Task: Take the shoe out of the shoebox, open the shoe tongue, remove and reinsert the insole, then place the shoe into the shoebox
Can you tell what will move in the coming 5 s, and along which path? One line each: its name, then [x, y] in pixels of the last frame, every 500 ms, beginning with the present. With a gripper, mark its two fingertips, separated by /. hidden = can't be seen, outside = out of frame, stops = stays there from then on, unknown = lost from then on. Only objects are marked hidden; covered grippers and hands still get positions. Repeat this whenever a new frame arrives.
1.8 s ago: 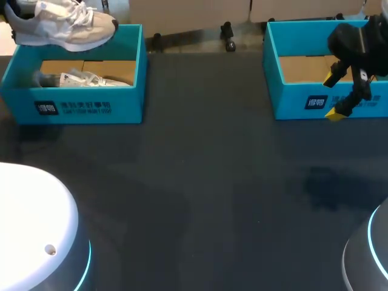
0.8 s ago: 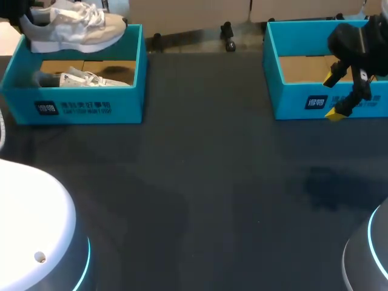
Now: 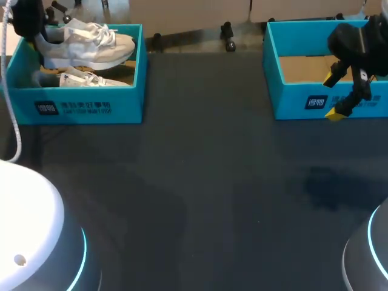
white sneaker with beige toe: [84, 46] [89, 53] [90, 59] stops
robot's left gripper: [42, 50]/[36, 49] [48, 56]/[42, 56] [51, 62]/[45, 61] [53, 66]/[47, 66] [61, 60]/[36, 58] [56, 49]/[30, 47] [52, 45]/[24, 42] [51, 50]/[23, 46] [46, 57]/[18, 53] [41, 69]/[13, 63] [45, 76]/[23, 71]

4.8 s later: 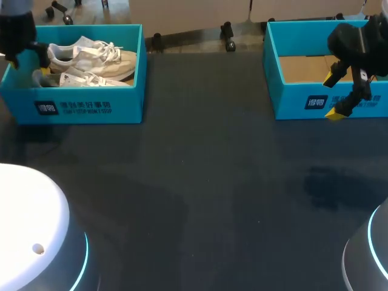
white sneaker with black N logo: [84, 89] [84, 89] [84, 89] [83, 85] [78, 74] [71, 61] [65, 50] [64, 49] [66, 51] [70, 53] [78, 60]
robot's left gripper: [43, 73]/[19, 68] [47, 81]/[30, 78] [47, 89]/[30, 85] [39, 88]/[35, 88] [33, 79]/[29, 79] [24, 62]/[20, 61] [15, 50]/[11, 49] [14, 51]/[10, 50] [11, 52]/[7, 51] [15, 56]/[11, 55] [23, 62]/[19, 60]

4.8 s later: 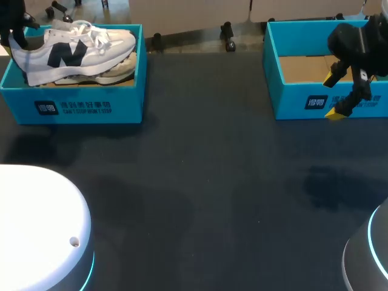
white sneaker with black N logo: [72, 54] [86, 69] [109, 92] [134, 121] [160, 147] [171, 158] [176, 159] [182, 164] [186, 179] [190, 187] [190, 187]
robot's left gripper: [19, 57]/[14, 56] [31, 69]/[27, 68] [51, 91]/[46, 90] [74, 121]/[69, 120] [97, 147]/[92, 146] [107, 158]/[102, 156] [111, 154]/[106, 153] [121, 165]/[116, 163] [128, 178]/[123, 177] [135, 186]/[130, 184] [147, 181]/[124, 175]

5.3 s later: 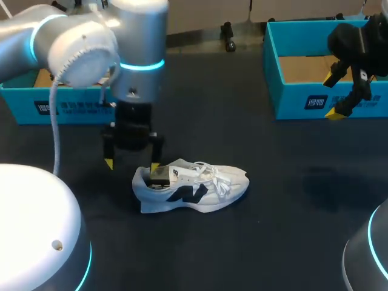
robot's left gripper: [149, 170]/[114, 168] [134, 153]/[98, 161] [98, 149]/[67, 165] [72, 149]/[45, 173] [56, 163]/[32, 190] [52, 165]/[29, 193] [58, 164]/[40, 192] [64, 171]/[53, 198] [79, 174]/[74, 202] [93, 179]/[90, 206] [94, 179]/[90, 206]

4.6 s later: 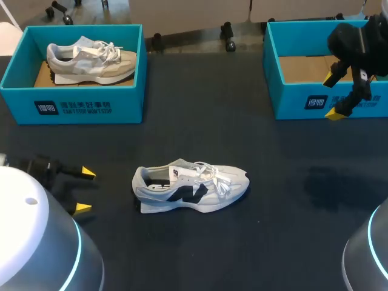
robot's left gripper: [94, 179]/[91, 206] [94, 179]/[90, 206] [104, 176]/[102, 204] [121, 175]/[122, 202] [134, 178]/[136, 205] [144, 180]/[147, 207] [150, 180]/[152, 207] [152, 181]/[154, 206] stops
robot's right gripper: [329, 118]/[327, 89] [329, 118]/[327, 89] [329, 118]/[327, 89] [329, 118]/[327, 89] [329, 118]/[327, 89] [329, 118]/[327, 89] [329, 118]/[327, 89] [329, 118]/[327, 89] [329, 118]/[327, 89] [322, 110]/[327, 84] [287, 103]/[304, 80]

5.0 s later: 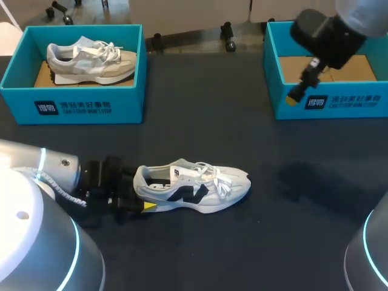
robot's right gripper: [287, 103]/[304, 80] [249, 107]/[275, 90] [214, 126]/[241, 110] [188, 147]/[214, 130] [166, 164]/[191, 147] [160, 170]/[185, 153] [160, 166]/[186, 151] [171, 165]/[204, 158] [160, 169]/[195, 168] [162, 174]/[195, 172] [169, 180]/[201, 176]

